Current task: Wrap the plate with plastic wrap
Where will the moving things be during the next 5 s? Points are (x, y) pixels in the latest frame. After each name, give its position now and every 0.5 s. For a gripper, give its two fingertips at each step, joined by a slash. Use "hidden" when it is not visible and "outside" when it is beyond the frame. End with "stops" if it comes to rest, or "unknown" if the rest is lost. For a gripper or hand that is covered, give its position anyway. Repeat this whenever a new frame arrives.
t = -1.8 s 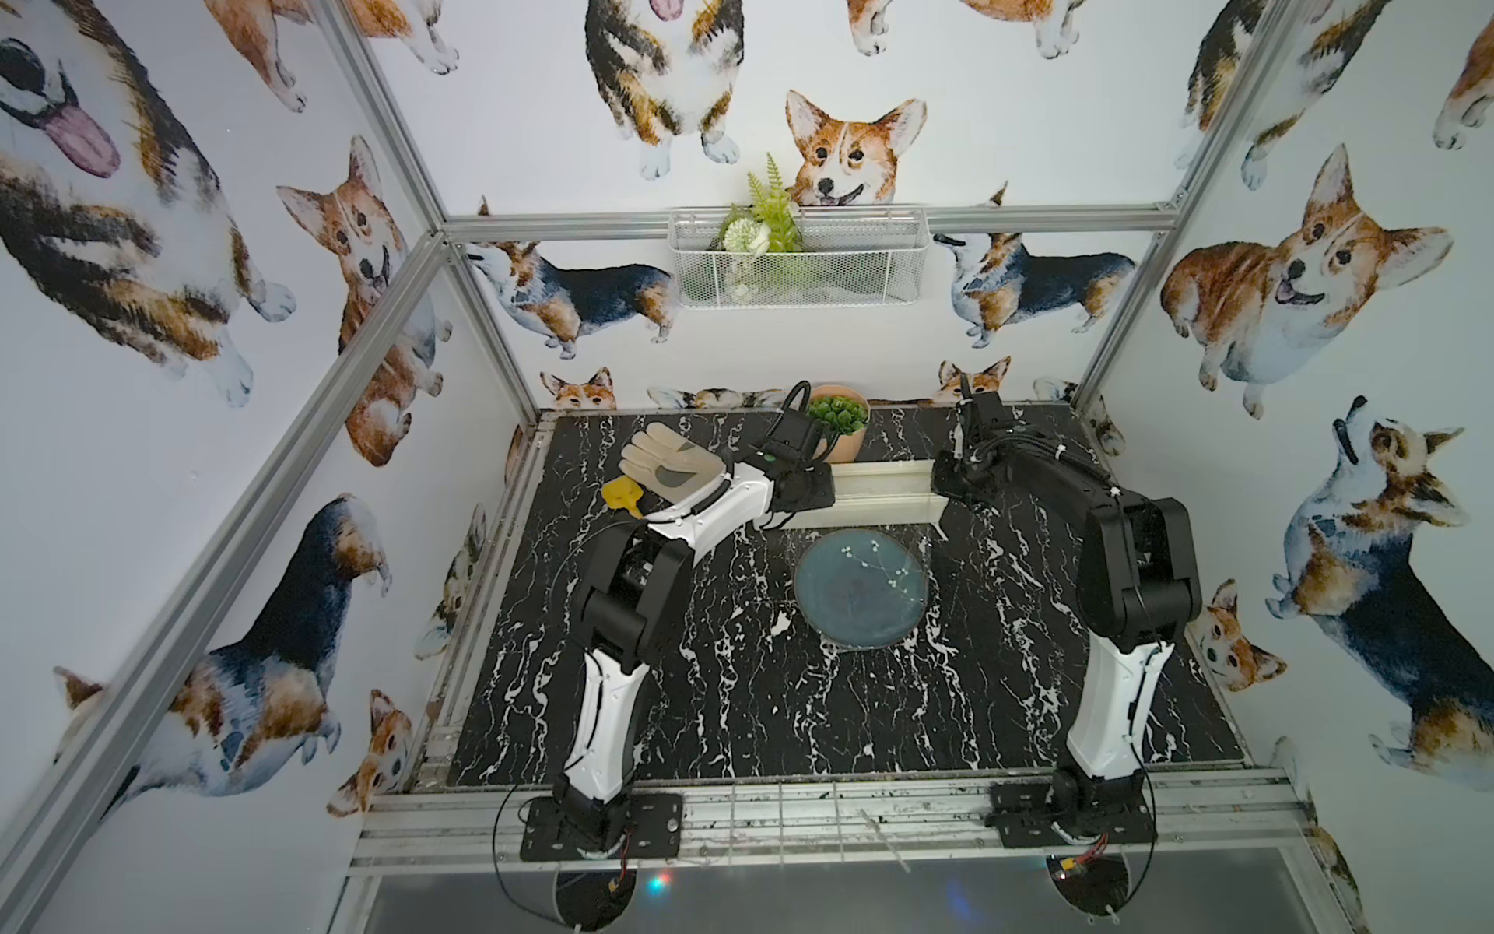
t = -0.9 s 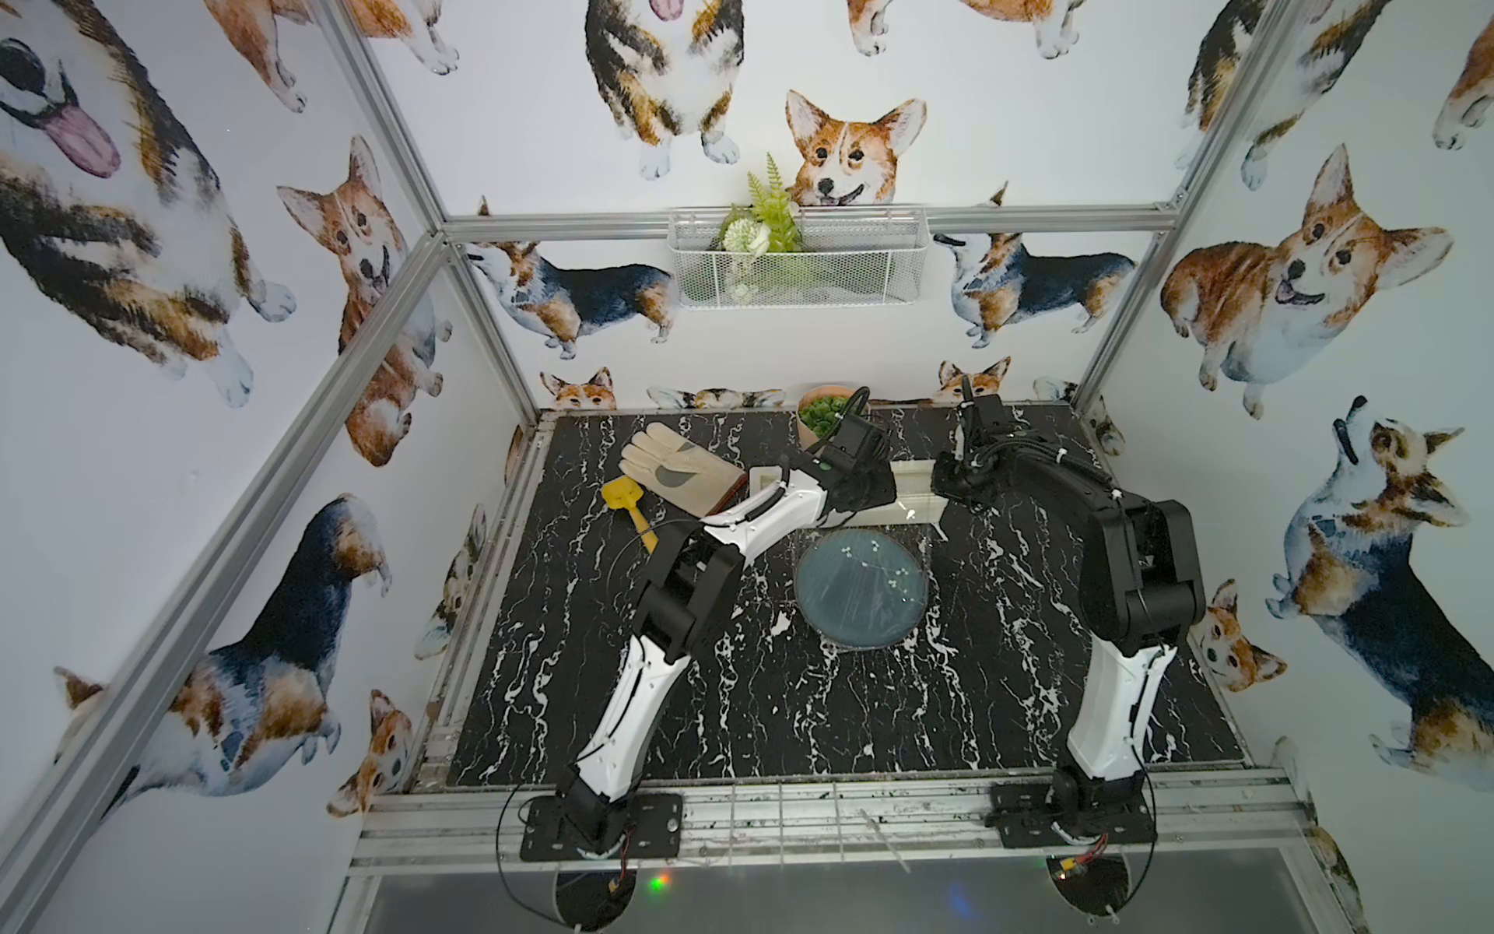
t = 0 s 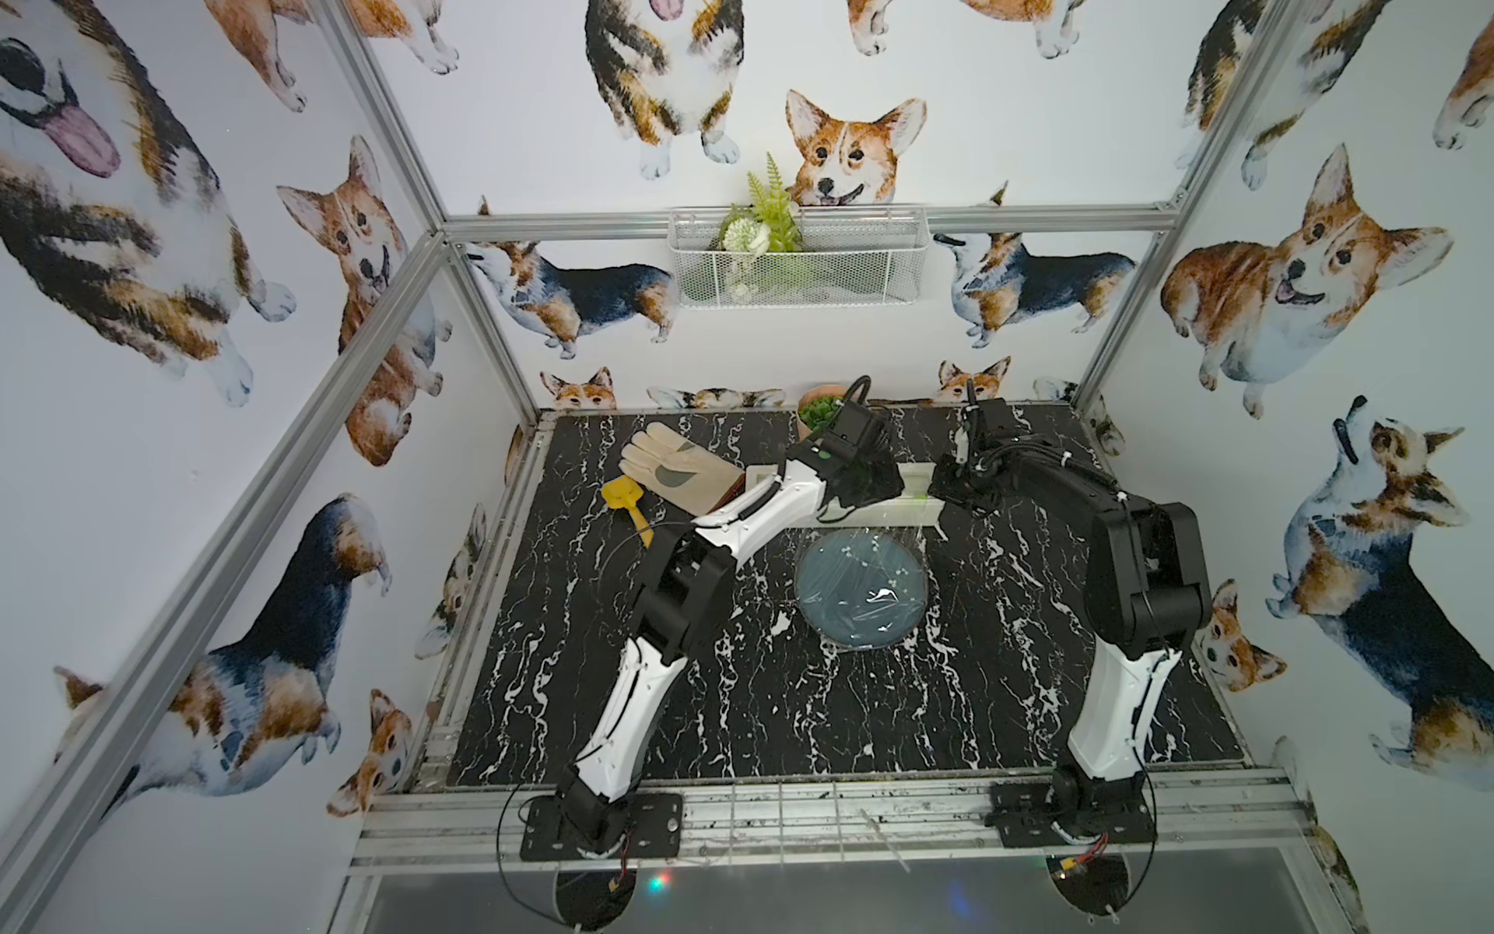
robot's left gripper: (884, 488)/(902, 482) (786, 493)/(803, 487) (775, 494)/(792, 489) (766, 494)/(781, 488) (755, 496)/(771, 490) (754, 510)/(777, 501) (778, 500)/(799, 490) (798, 516)/(818, 507) (821, 531)/(838, 523) (829, 532)/(844, 527) (816, 528)/(827, 524)
robot's right gripper: (927, 494)/(940, 499) (916, 499)/(945, 506) (917, 505)/(945, 509) (937, 507)/(949, 510) (931, 502)/(960, 510) (919, 524)/(941, 537) (897, 483)/(919, 498) (906, 502)/(929, 517) (905, 500)/(909, 503) (908, 519)/(909, 519) (914, 519)/(930, 533)

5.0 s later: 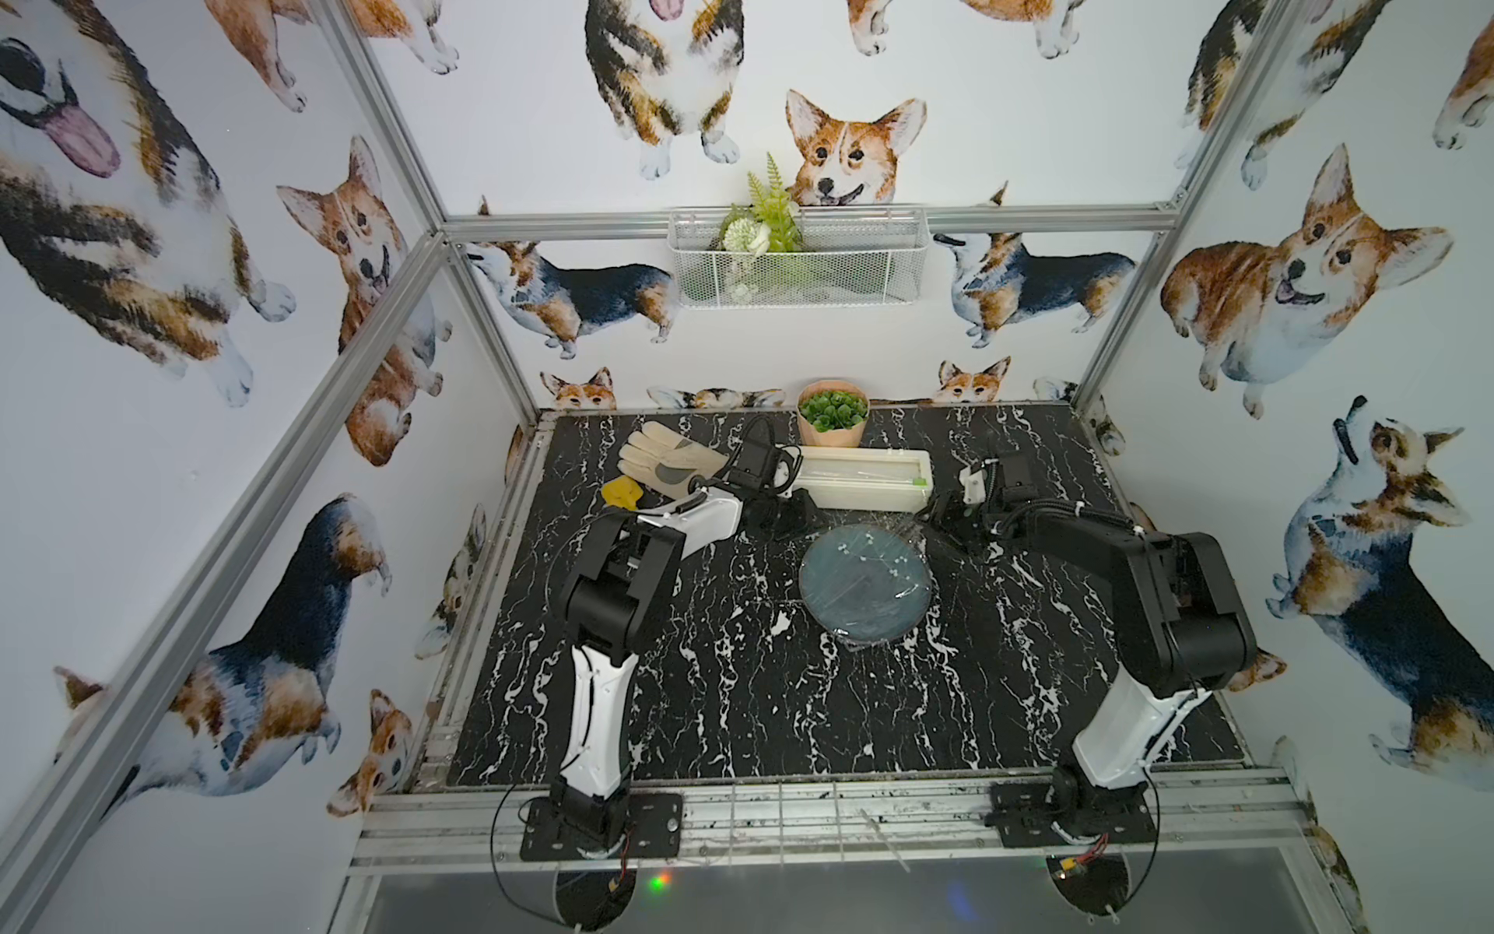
robot's left gripper: (817, 527)/(828, 523) (813, 538)/(824, 534) (815, 537)/(825, 533) (815, 537)/(825, 533) (816, 536)/(826, 532) (820, 535)/(837, 526) (831, 565)/(843, 554) (805, 588)/(822, 577) (800, 543)/(823, 540) (807, 546)/(826, 549) (814, 551)/(830, 554)
robot's right gripper: (914, 518)/(930, 531) (915, 532)/(919, 534) (924, 533)/(934, 542) (919, 507)/(930, 515) (948, 536)/(949, 536) (934, 517)/(955, 542) (895, 553)/(918, 573) (895, 570)/(920, 589) (915, 552)/(938, 570) stops

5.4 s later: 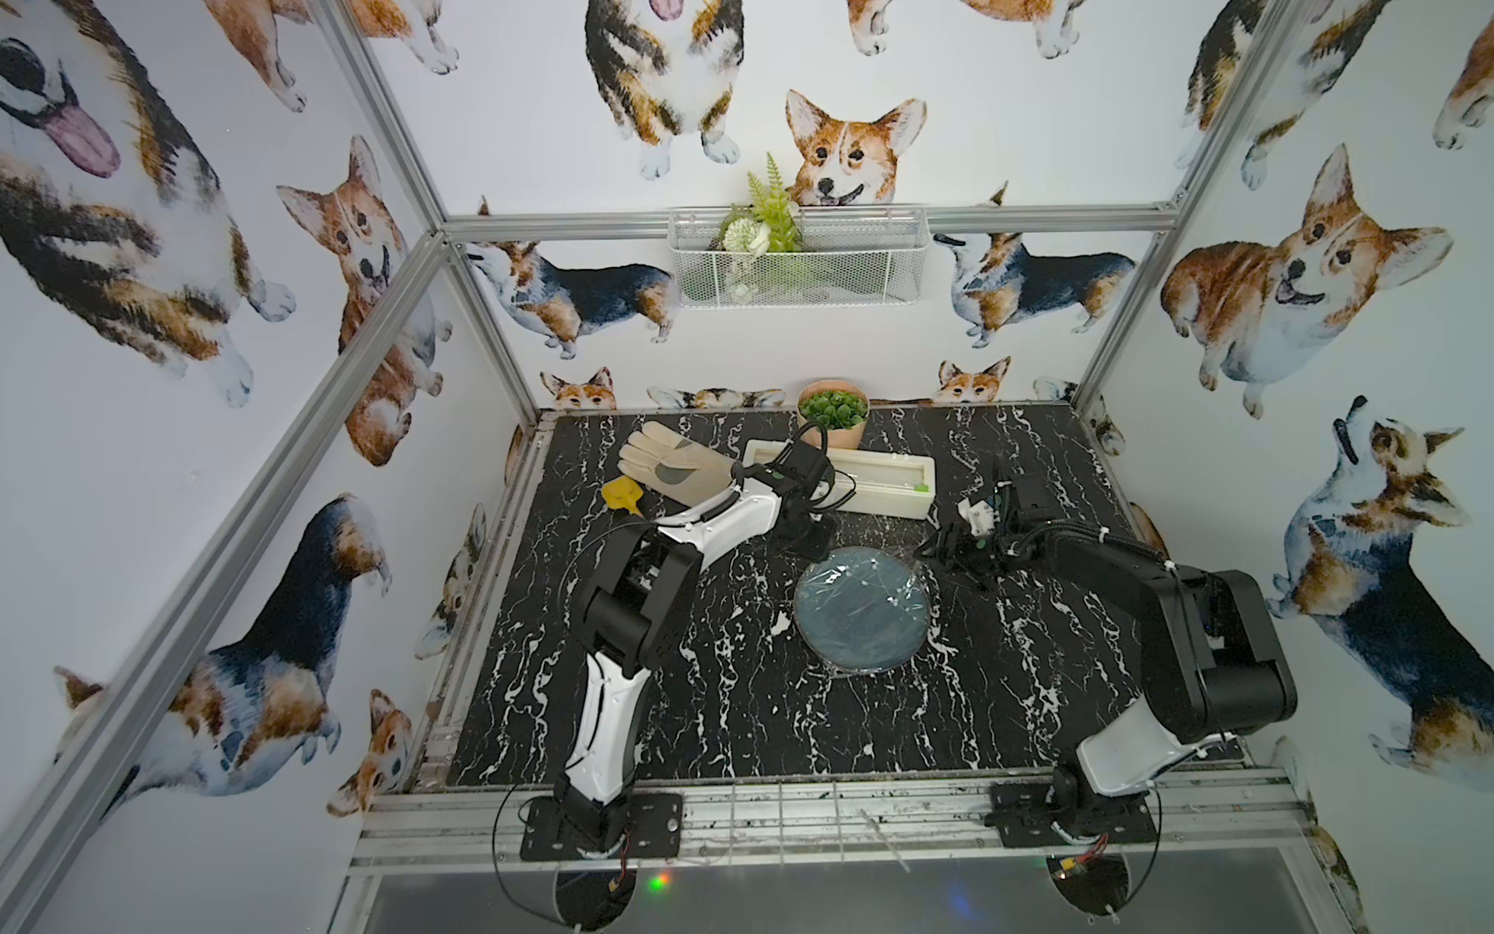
robot's left gripper: (816, 553)/(828, 556) (824, 552)/(824, 552) (819, 544)/(819, 544) (816, 543)/(816, 543) (803, 544)/(803, 544) (785, 540)/(786, 540) (782, 548)/(782, 548) (759, 519)/(778, 521) (774, 564)/(797, 563) (803, 595)/(819, 592) (796, 590)/(811, 587)
robot's right gripper: (914, 555)/(935, 572) (915, 555)/(934, 570) (911, 554)/(928, 564) (917, 552)/(917, 552) (918, 537)/(918, 537) (906, 542)/(906, 542) (912, 565)/(912, 565) (939, 542)/(954, 547) (883, 553)/(905, 558) (883, 582)/(905, 588) (885, 572)/(887, 573)

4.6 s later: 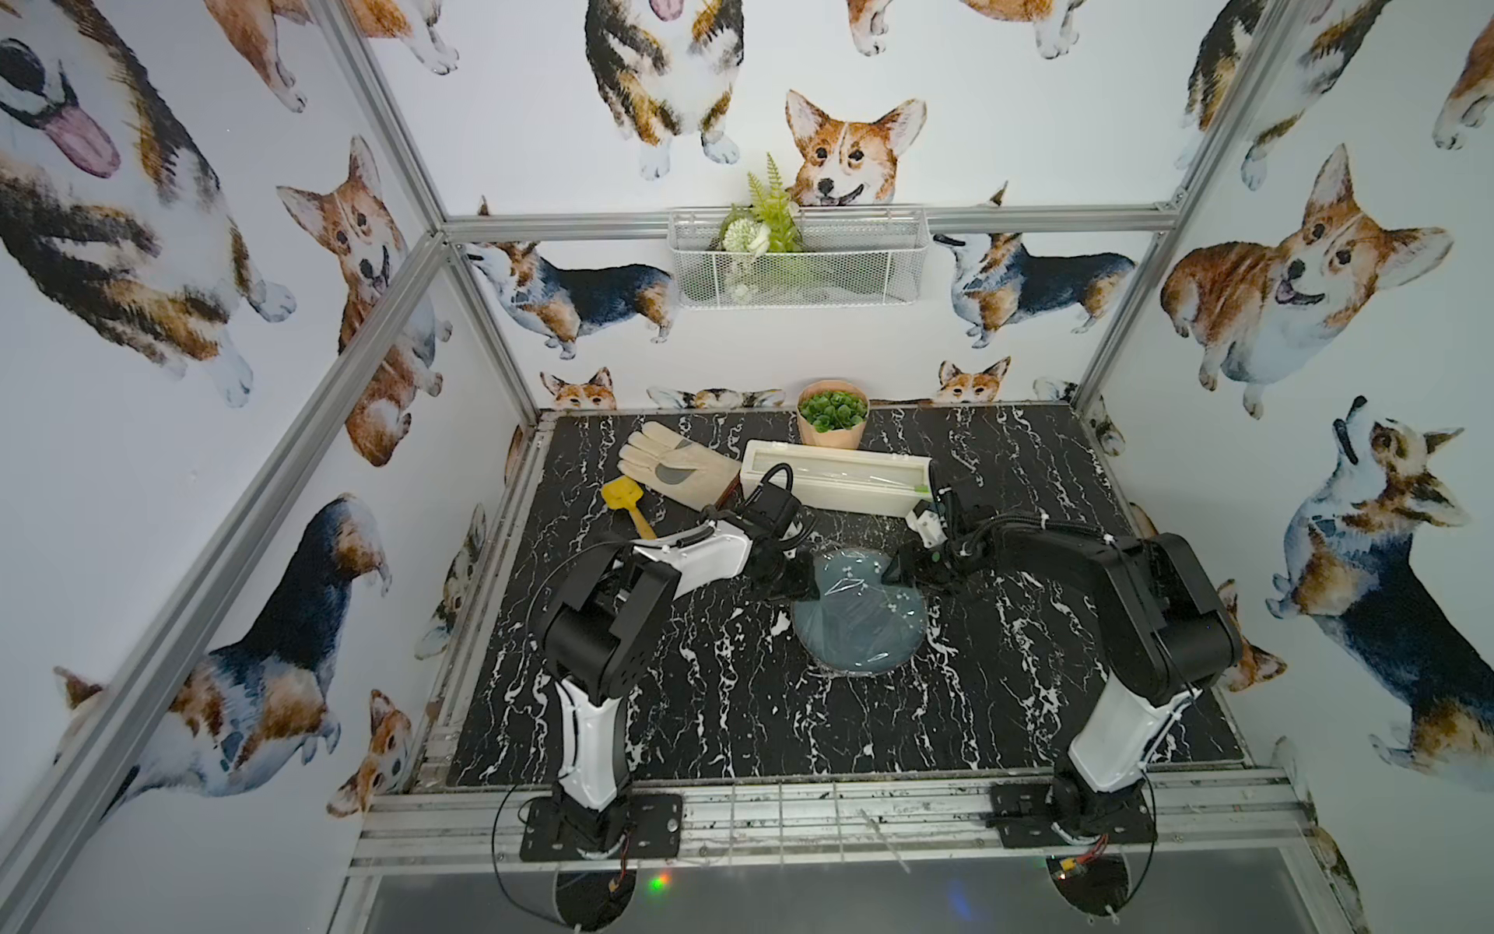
blue-grey plate: (857, 609) (851, 600) (853, 586) (856, 574) (852, 572) (850, 574) (848, 576) (841, 575) stops
clear plastic wrap sheet: (857, 609) (851, 600) (853, 586) (856, 574) (852, 572) (850, 574) (848, 576) (841, 575) stops
robot's left gripper: (805, 599)/(820, 596) (792, 587)/(808, 585) (762, 535)/(794, 529) (809, 504)/(834, 502) (817, 522)/(838, 519) (820, 531)/(835, 527) (819, 537)/(842, 530) (806, 538)/(839, 525) (738, 531)/(782, 518) (730, 540)/(775, 526) (682, 519)/(736, 507)
robot's right gripper: (880, 582)/(902, 588) (889, 570)/(889, 570) (903, 549)/(904, 550) (902, 537)/(903, 537) (898, 532)/(899, 532) (893, 537)/(895, 538) (889, 534)/(890, 535) (887, 532)/(889, 533) (880, 546)/(881, 547) (878, 545)/(887, 549) (915, 517)/(952, 532)

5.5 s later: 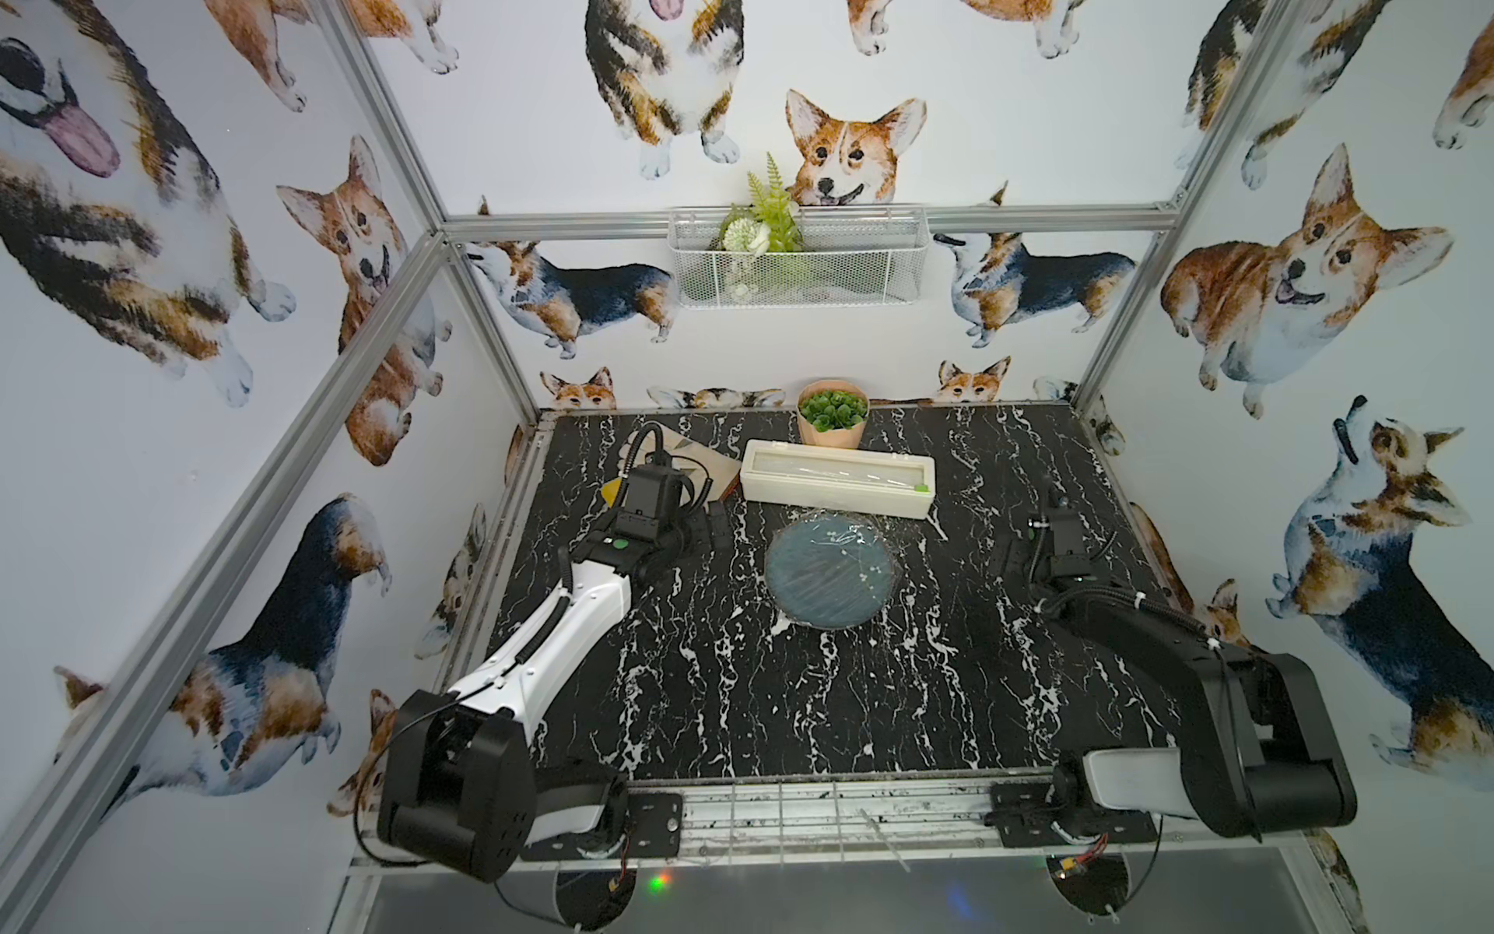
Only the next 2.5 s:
robot's left gripper: (668, 528)/(723, 517) (656, 530)/(712, 515) (607, 531)/(666, 524) (598, 554)/(656, 550) (599, 542)/(656, 537) (595, 536)/(652, 530)

